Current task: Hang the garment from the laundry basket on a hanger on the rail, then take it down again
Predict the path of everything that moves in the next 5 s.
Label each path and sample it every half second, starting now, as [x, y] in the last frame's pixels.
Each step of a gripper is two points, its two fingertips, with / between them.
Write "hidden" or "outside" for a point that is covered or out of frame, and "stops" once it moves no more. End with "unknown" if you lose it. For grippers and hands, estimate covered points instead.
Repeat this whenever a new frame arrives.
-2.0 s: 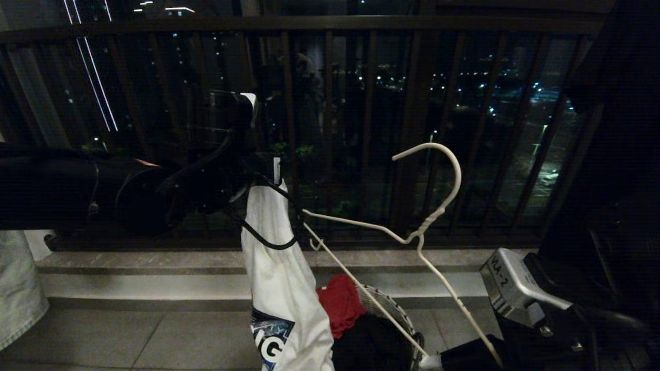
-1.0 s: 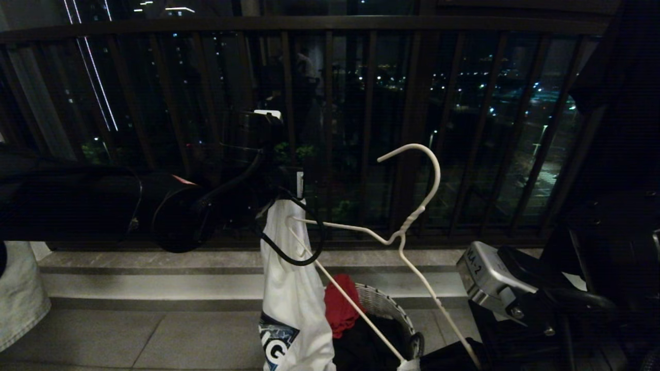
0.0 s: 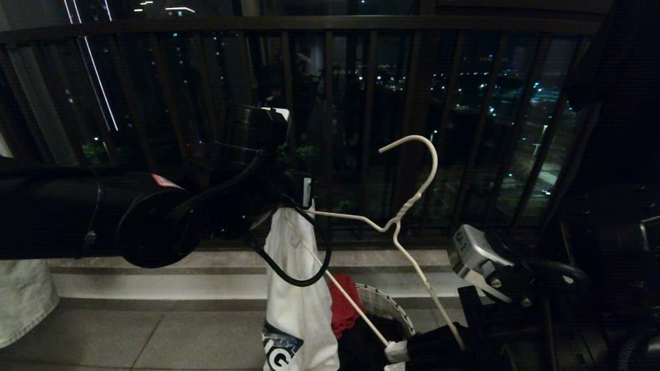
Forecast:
white printed T-shirt: [300, 304] [302, 306] [308, 303] [317, 297] [328, 287] [335, 283] [339, 283] [341, 284] [342, 285] [348, 285] [344, 278]
cream wire hanger: [385, 264] [387, 257] [385, 262] [395, 253] [403, 242] [398, 240] [396, 240] [394, 241] [392, 243] [395, 245] [392, 253]
robot's left gripper: [294, 175]/[296, 176] [304, 183]/[307, 183] [324, 192]/[327, 192] [343, 182]/[345, 184] [371, 170]/[374, 172] [383, 179]/[385, 181] [392, 181]/[395, 183] [397, 195]/[400, 197] [404, 197]/[407, 199] [407, 204]/[410, 206] [413, 185]/[416, 187]
robot's right gripper: [387, 366]/[389, 353] [387, 352]/[388, 341] [385, 355]/[386, 343] [391, 355]/[393, 343] [401, 334]/[403, 323] [395, 303]/[398, 295] [392, 303]/[395, 296] [389, 298]/[391, 291] [384, 293]/[387, 286] [387, 289]/[389, 283] [386, 305]/[388, 298]

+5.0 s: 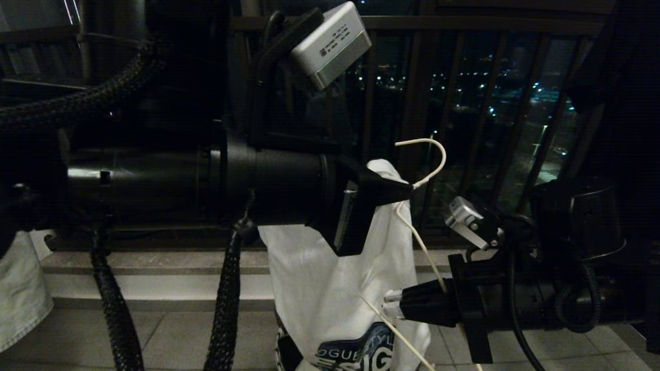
white printed T-shirt: [344, 278] [355, 278] [361, 279] [361, 280] [364, 279] [367, 279] [367, 274] [366, 268] [344, 268] [329, 285] [327, 286]
cream wire hanger: [392, 253] [400, 241] [405, 234] [405, 235] [407, 234] [409, 233] [413, 230] [417, 225] [394, 220] [375, 247] [373, 248]
robot's left gripper: [413, 185]/[416, 187] [429, 166]/[433, 167] [450, 179]/[453, 180] [452, 188]/[456, 189] [422, 186]/[472, 207] [383, 201]/[447, 239] [331, 188]/[390, 221] [264, 176]/[271, 180] [232, 168]/[234, 170] [232, 179]/[233, 181] [271, 167]/[275, 190]
robot's right gripper: [386, 305]/[388, 298] [390, 301]/[392, 294] [392, 289]/[393, 283] [392, 288]/[394, 281] [392, 288]/[394, 281] [395, 285]/[396, 278] [399, 284]/[400, 277] [405, 280]/[405, 273] [386, 282]/[385, 274] [377, 324]/[375, 314] [378, 323]/[376, 313]

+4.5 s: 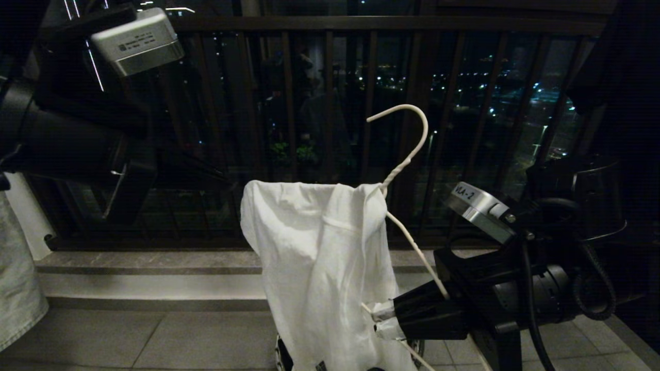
white printed T-shirt: [328, 286] [327, 286] [327, 286] [327, 287] [325, 290] [320, 295] [322, 294] [319, 295] [313, 295] [309, 294] [305, 293]
cream wire hanger: [373, 249] [373, 248] [373, 246] [373, 248] [371, 254] [366, 263] [368, 262] [365, 260] [360, 256] [359, 248] [357, 240]
robot's left gripper: [235, 178]/[236, 180] [272, 166]/[276, 191] [287, 163]/[292, 203] [310, 166]/[313, 212] [321, 187]/[319, 234] [328, 201]/[324, 247] [333, 206]/[330, 249] [332, 210]/[330, 243] [330, 224]/[330, 227] stops
robot's right gripper: [377, 325]/[375, 315] [378, 323]/[376, 313] [376, 322]/[374, 312] [376, 324]/[374, 314] [378, 337]/[376, 325] [377, 346]/[375, 334] [379, 340]/[377, 329] [381, 335]/[379, 324] [389, 314]/[387, 304] [393, 302]/[392, 291] [402, 298]/[397, 255]

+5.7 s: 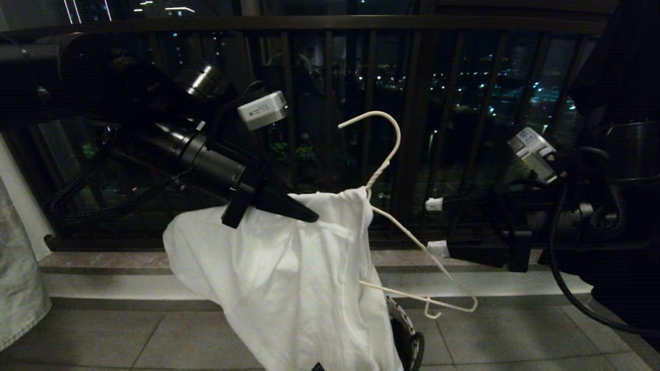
white printed T-shirt: [292, 285] [280, 277] [255, 264] [221, 258] [224, 258] stops
cream wire hanger: [345, 225] [329, 203] [305, 174] [274, 157] [271, 157] [271, 156] [271, 156] [271, 156] [273, 157] [274, 160] [274, 166]
robot's left gripper: [316, 210]/[316, 213] [301, 195]/[301, 198] [271, 175]/[271, 177] [236, 167]/[234, 167] [237, 169]/[235, 170] stops
robot's right gripper: [429, 245]/[429, 205] [450, 191]/[449, 180] [453, 221]/[453, 221] [408, 271]/[409, 270] [401, 278]/[402, 277] [348, 260]/[359, 261] [315, 259]/[355, 264] [307, 264]/[359, 269] [299, 300]/[363, 293] [319, 315]/[384, 296] [344, 322]/[406, 297]

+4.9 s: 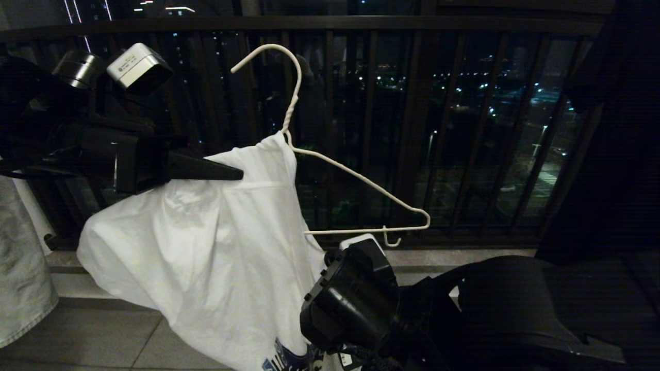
cream wire hanger: [274, 163] [272, 176] [272, 178] [272, 177] [268, 173] [263, 169] [262, 165] [263, 164] [264, 165] [263, 163] [264, 157]
robot's left gripper: [241, 169]/[239, 170] [239, 168]/[238, 169] [239, 168]/[238, 169] [237, 167]/[236, 168] [231, 161]/[229, 162] [226, 159]/[224, 160] [224, 159]/[222, 159] stops
robot's right gripper: [331, 323]/[395, 300] [374, 306]/[435, 281] [389, 292]/[431, 277] [411, 273]/[412, 272] [396, 270]/[397, 269] [385, 266]/[386, 266] [369, 261]/[370, 260] [379, 245]/[380, 245] [379, 247]/[380, 246] [376, 248]/[377, 248] [368, 246]/[369, 245]

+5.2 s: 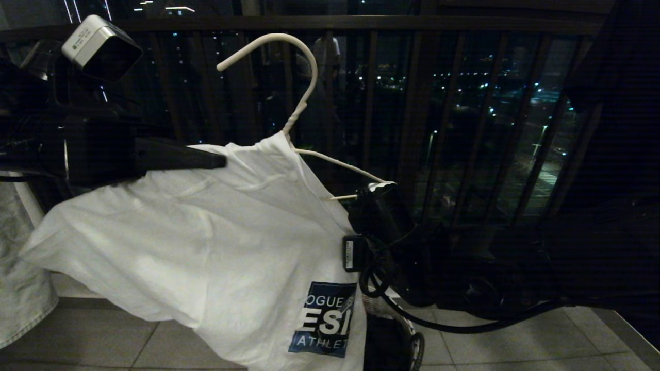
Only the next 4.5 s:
white printed T-shirt: [213, 256] [218, 251] [224, 246] [228, 244] [230, 243] [236, 241] [242, 240] [261, 241] [281, 248] [295, 254]
cream wire hanger: [264, 155] [266, 149] [269, 145] [273, 147] [273, 145] [271, 142] [271, 141] [276, 146] [289, 160] [298, 171]
robot's left gripper: [224, 156]/[221, 157] [230, 156]/[227, 156] [232, 147]/[230, 146] [239, 146]/[237, 145] [236, 143]/[234, 142] [234, 140]/[232, 139] [234, 141]/[232, 140] [244, 147]/[242, 146] [259, 160]/[258, 159] [270, 171]/[269, 170]
robot's right gripper: [365, 242]/[366, 242] [370, 228]/[371, 228] [379, 222]/[379, 222] [378, 211]/[379, 211] [384, 208]/[385, 208] [393, 203]/[394, 203] [405, 192]/[406, 192] [418, 180]/[419, 180] [424, 170]/[425, 170] [424, 151]/[425, 151]

